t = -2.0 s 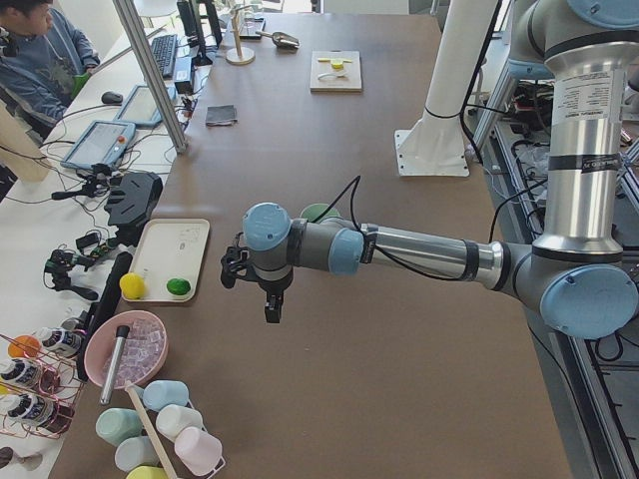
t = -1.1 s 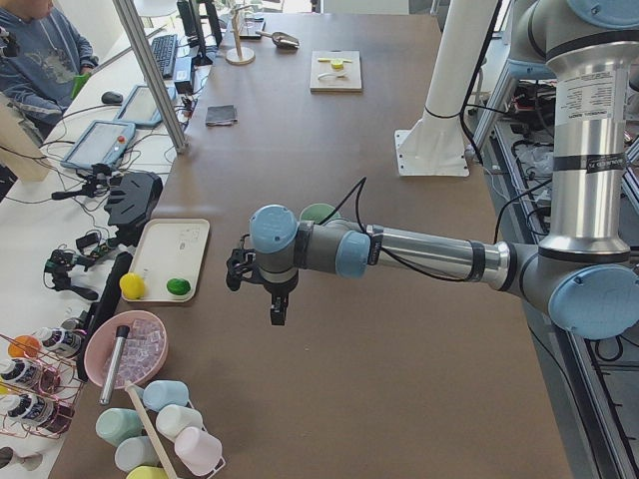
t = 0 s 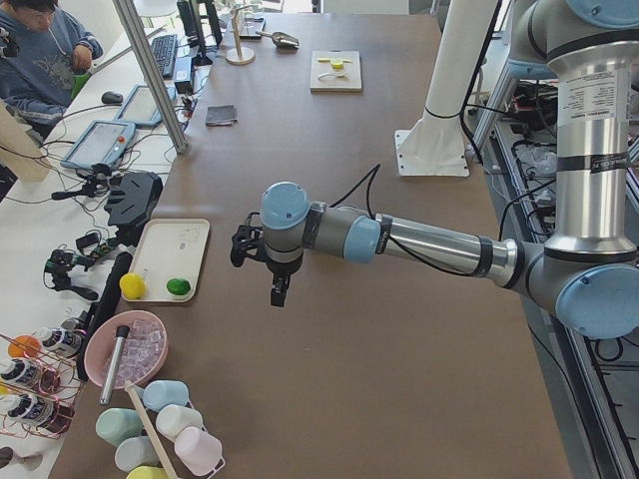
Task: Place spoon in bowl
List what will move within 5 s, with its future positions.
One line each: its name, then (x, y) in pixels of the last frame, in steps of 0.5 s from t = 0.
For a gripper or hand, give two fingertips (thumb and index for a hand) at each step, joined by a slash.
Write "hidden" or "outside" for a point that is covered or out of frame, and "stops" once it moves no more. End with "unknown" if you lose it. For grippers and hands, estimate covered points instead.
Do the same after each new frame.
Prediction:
green bowl: hidden hidden (319, 221) (319, 221) (319, 221) (319, 221) (319, 221) (318, 203) (315, 166) (318, 149) (326, 145)
hand on the left: outside outside outside outside (73, 100)/(79, 101) (77, 95)/(82, 97) (80, 90)/(85, 93) (81, 86)/(86, 89) (79, 83)/(84, 86) (81, 84)/(85, 87) (84, 89)/(88, 92)
hand on the right: (77, 60)/(79, 69) (94, 62)/(100, 64) (105, 63)/(113, 61) (104, 63)/(113, 61) (102, 62)/(110, 60) (97, 59)/(105, 58) (92, 56)/(100, 57) (90, 55)/(97, 56) outside outside outside
robot's left gripper: (280, 301)/(287, 267) (280, 281)/(288, 250) (292, 258)/(299, 230) (307, 244)/(312, 218) (313, 240)/(318, 217) (313, 244)/(318, 223) (313, 245)/(317, 229) (315, 232)/(315, 231) (311, 189)/(311, 188) (322, 157)/(322, 156) (329, 154)/(329, 153)
robot's right gripper: (316, 16)/(315, 8) (315, 20)/(313, 13) (315, 33)/(312, 27) (316, 44)/(312, 39) (318, 49)/(313, 44) (319, 52)/(314, 46) (320, 54)/(315, 48) (319, 54)/(314, 49) (318, 60)/(314, 54) (324, 75)/(320, 67) (329, 81)/(325, 73)

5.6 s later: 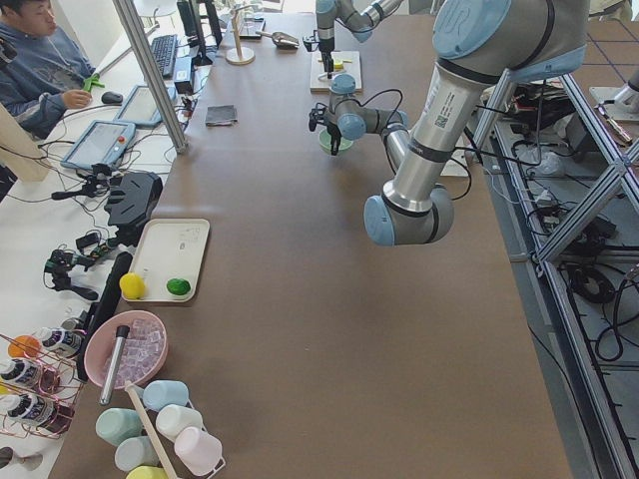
white spoon: (333, 74) (333, 73) (333, 73) (328, 80) (322, 90) (316, 98) hidden hidden hidden hidden hidden
robot's left gripper: (334, 156)/(334, 155) (336, 158)/(336, 157) (338, 159)/(338, 158) (339, 159)/(339, 157) (330, 162)/(333, 146) (311, 192)/(319, 172) (302, 208)/(311, 188) (301, 209)/(311, 189) (301, 210)/(311, 190) (299, 210)/(309, 190) (285, 234)/(298, 214)
robot's right gripper: (331, 81)/(328, 75) (330, 80)/(329, 77) (330, 78)/(330, 77) (328, 78)/(328, 77) (317, 82)/(317, 81) (316, 105)/(316, 103) (325, 125)/(325, 123) (322, 135)/(322, 133) (321, 137)/(323, 134) (320, 131)/(324, 120) (312, 95)/(315, 84)

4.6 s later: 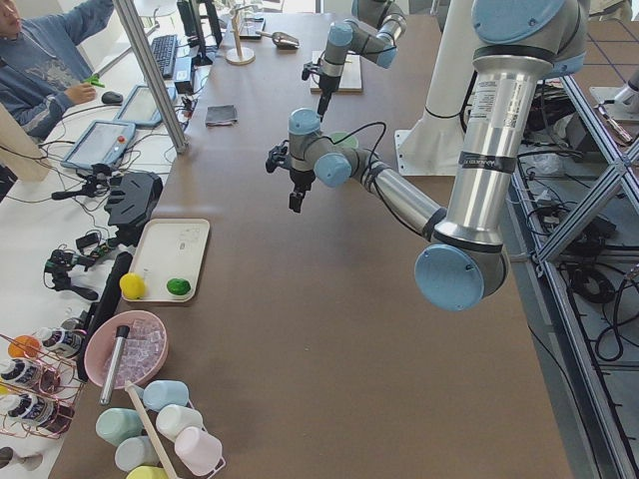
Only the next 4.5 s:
hand on the left: (90, 85)/(96, 89) (90, 84)/(96, 88) (89, 84)/(95, 88) (88, 83)/(94, 87) (42, 43)/(40, 39) (15, 20)/(9, 10) (18, 22)/(13, 11) (20, 24)/(15, 13) (24, 27)/(22, 19) (28, 30)/(29, 25)
robot's left gripper: (297, 212)/(307, 191) (282, 245)/(295, 223) (274, 291)/(290, 266) (289, 315)/(302, 284) (294, 326)/(304, 293) (296, 335)/(306, 301) (295, 336)/(304, 302) stops
robot's right gripper: (319, 124)/(324, 113) (310, 87)/(311, 76) (307, 52)/(305, 43) (311, 33)/(307, 24) (311, 24)/(308, 15) (312, 22)/(310, 13) (313, 22)/(311, 15) (314, 22)/(311, 15) (315, 18)/(313, 11) (319, 16)/(318, 9)

